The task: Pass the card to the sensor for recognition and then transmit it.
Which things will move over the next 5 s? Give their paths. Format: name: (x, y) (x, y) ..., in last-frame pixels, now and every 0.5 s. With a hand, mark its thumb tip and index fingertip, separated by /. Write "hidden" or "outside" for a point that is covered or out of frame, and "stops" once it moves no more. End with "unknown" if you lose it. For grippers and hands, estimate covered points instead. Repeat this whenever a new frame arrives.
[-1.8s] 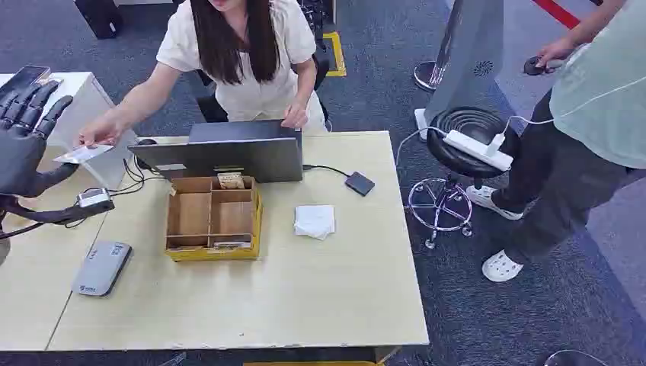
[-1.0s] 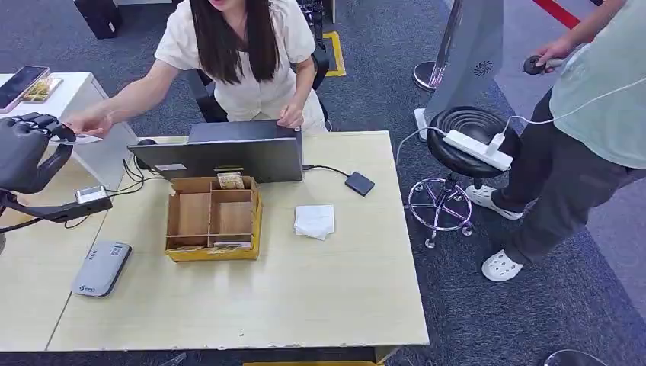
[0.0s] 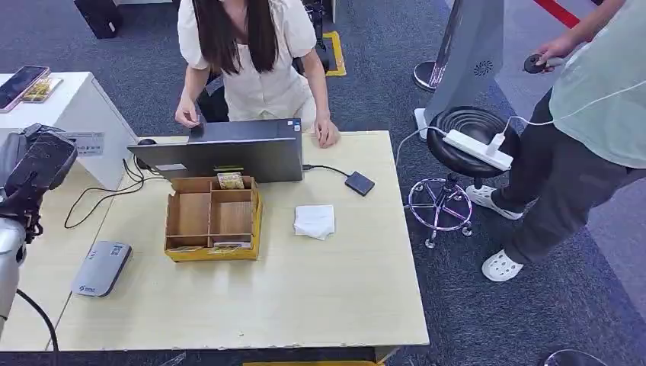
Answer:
white ID card: (79, 145) (71, 168) (65, 185) (67, 204) (48, 224) (33, 245) (22, 269) (22, 295) (38, 298) (58, 284) (74, 281)
black robot hand: (65, 148)/(63, 135) (66, 167)/(58, 158) (61, 189)/(53, 179) (63, 205)/(55, 197) (42, 223)/(35, 217) (25, 242)/(18, 236) (13, 265)/(7, 258) (15, 289)/(9, 283) (31, 292)/(23, 286) (51, 279)/(42, 274) (66, 278)/(57, 272)
seated woman's left hand (as seen): (197, 120)/(191, 125) (205, 119)/(200, 125) (212, 120)/(207, 127) stops
standing operator's right hand (as seen): outside outside outside outside outside outside outside (632, 36)/(619, 82) (620, 27)/(604, 72) (601, 33)/(588, 74) (585, 39)/(574, 80)

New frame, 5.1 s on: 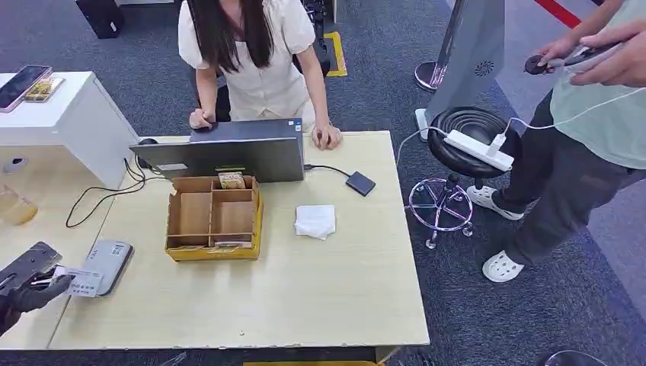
white ID card: (77, 281) (80, 274) (84, 270) (83, 262) (76, 226) (42, 176) (41, 151) (56, 144) (99, 89) (106, 60) (78, 73)
black robot hand: (69, 278)/(60, 272) (74, 272)/(65, 266) (79, 267)/(68, 262) (78, 259)/(68, 254) (68, 227)/(58, 221) (34, 178)/(23, 171) (39, 155)/(34, 148) (53, 150)/(50, 143) (79, 159)/(32, 123) (72, 179)/(25, 121) (37, 203)/(39, 138)
seated woman's left hand (as seen): (213, 119)/(209, 126) (212, 121)/(208, 128) (212, 121)/(208, 128) (211, 121)/(207, 128) (207, 121)/(202, 128) (129, 142)/(119, 146) (78, 126)/(79, 147) (72, 128)/(72, 144) (104, 82)/(95, 90) (110, 54)/(96, 59) (84, 61)/(72, 65)
standing operator's right hand (as seen): (581, 40)/(571, 81) (572, 50)/(566, 89) (571, 51)/(565, 90) (579, 39)/(571, 81) outside outside outside outside outside outside outside

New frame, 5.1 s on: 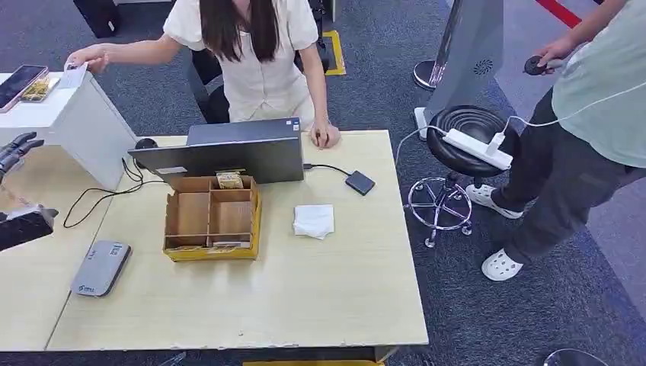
black robot hand: (30, 207)/(41, 142) (32, 248)/(60, 182) (61, 302)/(100, 241) (112, 315)/(140, 256) (170, 300)/(178, 242) (186, 289)/(191, 230) (188, 285)/(192, 226) (186, 281)/(191, 223) (183, 276)/(187, 218) (178, 274)/(180, 217) (173, 262)/(175, 233)
seated woman's left hand (as seen): (79, 63)/(67, 67) (75, 65)/(60, 64) (168, 102)/(158, 115) (198, 126)/(185, 141) (201, 126)/(190, 140) (193, 125)/(188, 140) stops
seated woman's right hand (as seen): (313, 135)/(321, 147) (312, 135)/(321, 147) (301, 132)/(311, 151) (291, 132)/(305, 155) stops
standing operator's right hand (as seen): outside outside outside outside outside outside (628, 2)/(632, 9) (623, 10)/(628, 19) (630, 13)/(628, 22) outside outside

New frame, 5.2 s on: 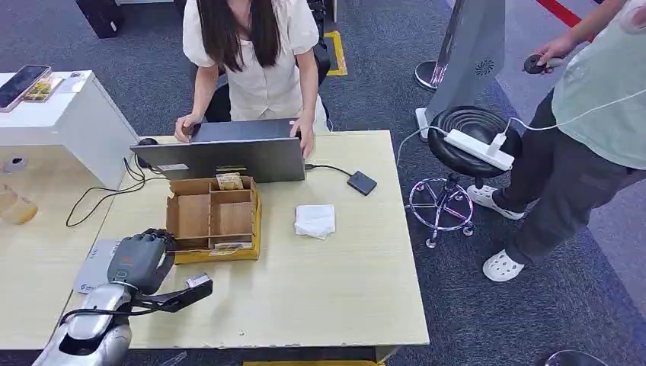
black robot hand: (172, 255)/(173, 244) (171, 251)/(177, 244) (171, 251)/(178, 244) (173, 264)/(177, 223) (171, 272)/(173, 217) (161, 286)/(165, 226) (154, 299)/(159, 236) (158, 317)/(164, 252) (172, 333)/(178, 266) (202, 326)/(211, 262) (230, 312)/(238, 252)

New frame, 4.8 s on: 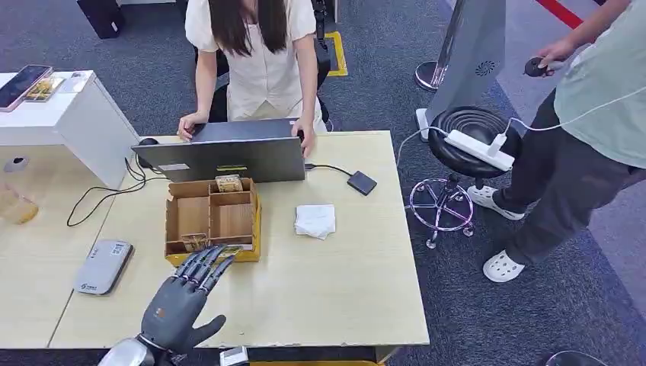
gold printed card: (194, 244) (194, 244) (194, 244) (194, 244) (194, 244) (194, 244) (208, 254) (213, 255) (213, 249) (165, 165) (116, 81)
black robot hand: (223, 318)/(233, 257) (239, 301)/(245, 245) (233, 291)/(241, 236) (221, 287)/(228, 233) (221, 287)/(228, 233) (223, 281)/(228, 232) (220, 268)/(222, 246) (218, 259)/(217, 248) (215, 253)/(214, 243) (161, 169)/(160, 159) (107, 86)/(106, 76)
seated woman's left hand (as seen): (192, 125)/(191, 139) (192, 125)/(191, 139) (192, 125)/(191, 139) (192, 125)/(191, 139) (192, 125)/(191, 139) (192, 125)/(191, 139) (192, 125)/(191, 139) (192, 125)/(191, 139) (192, 125)/(191, 139) (166, 99)/(163, 115) (139, 73)/(135, 92)
standing operator's right hand (as seen): outside outside (616, 14)/(631, 30) (620, 16)/(634, 32) (623, 11)/(636, 28) (624, 14)/(637, 29) (629, 13)/(639, 28) outside outside outside outside

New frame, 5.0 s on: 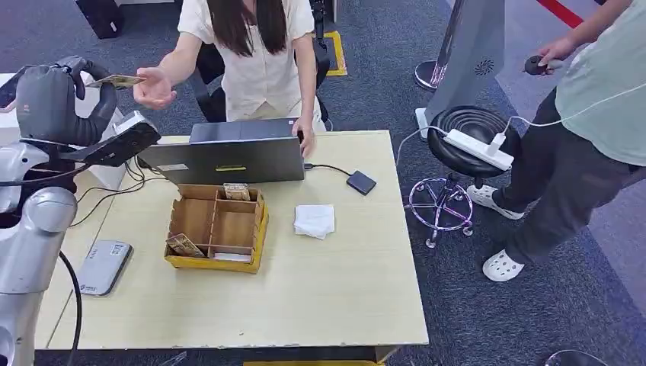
gold printed card: (116, 81) (140, 77) (164, 73) (205, 63) (262, 81) (288, 92) (293, 108) (280, 101) (268, 95) (264, 77) (280, 61)
black robot hand: (107, 86)/(106, 76) (132, 93)/(123, 70) (157, 100)/(140, 65) (175, 115)/(127, 43) (137, 126)/(87, 59) (69, 147)/(15, 81) outside outside outside outside outside
seated woman's left hand (as seen): (139, 73)/(135, 92) (147, 71)/(143, 87) (155, 69)/(150, 83) (191, 66)/(187, 73) (247, 87)/(249, 92) (253, 113)/(252, 123) (260, 113)/(262, 125) (255, 104)/(257, 116) (249, 95)/(252, 108) (245, 94)/(247, 104) (243, 100)/(245, 110)
seated woman's right hand (as seen): (293, 133)/(303, 153) (293, 133)/(303, 153) (293, 133)/(303, 153) (288, 121)/(295, 139) (271, 74)/(267, 89) (286, 86)/(284, 94) (292, 100)/(296, 107) (281, 95)/(279, 103) (270, 90)/(262, 98) (271, 75)/(264, 75) (292, 59)/(287, 52)

